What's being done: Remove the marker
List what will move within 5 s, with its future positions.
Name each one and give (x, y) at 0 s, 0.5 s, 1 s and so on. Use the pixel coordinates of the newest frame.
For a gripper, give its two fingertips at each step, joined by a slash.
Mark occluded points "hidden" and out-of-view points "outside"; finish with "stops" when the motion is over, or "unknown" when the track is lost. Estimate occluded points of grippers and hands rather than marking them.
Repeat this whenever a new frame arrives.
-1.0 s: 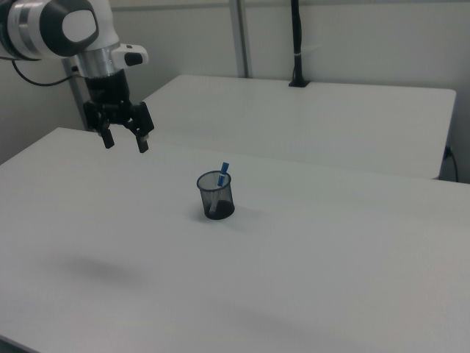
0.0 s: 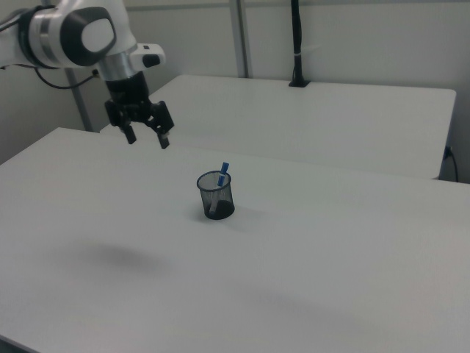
blue and white marker: (219, 189) (219, 189) (219, 189) (219, 189) (219, 189) (218, 171) (213, 154) (181, 160) (160, 175) (155, 207) (143, 210)
gripper: (165, 146)/(135, 142) (212, 150)/(184, 146) (238, 162)/(215, 155) (238, 171)/(228, 167) (236, 167)/(231, 165) (235, 163)/(231, 162) (230, 126)/(226, 125) (196, 126)/(192, 125) (178, 160)/(174, 159) (175, 186)/(168, 185) (179, 174)/(156, 169)

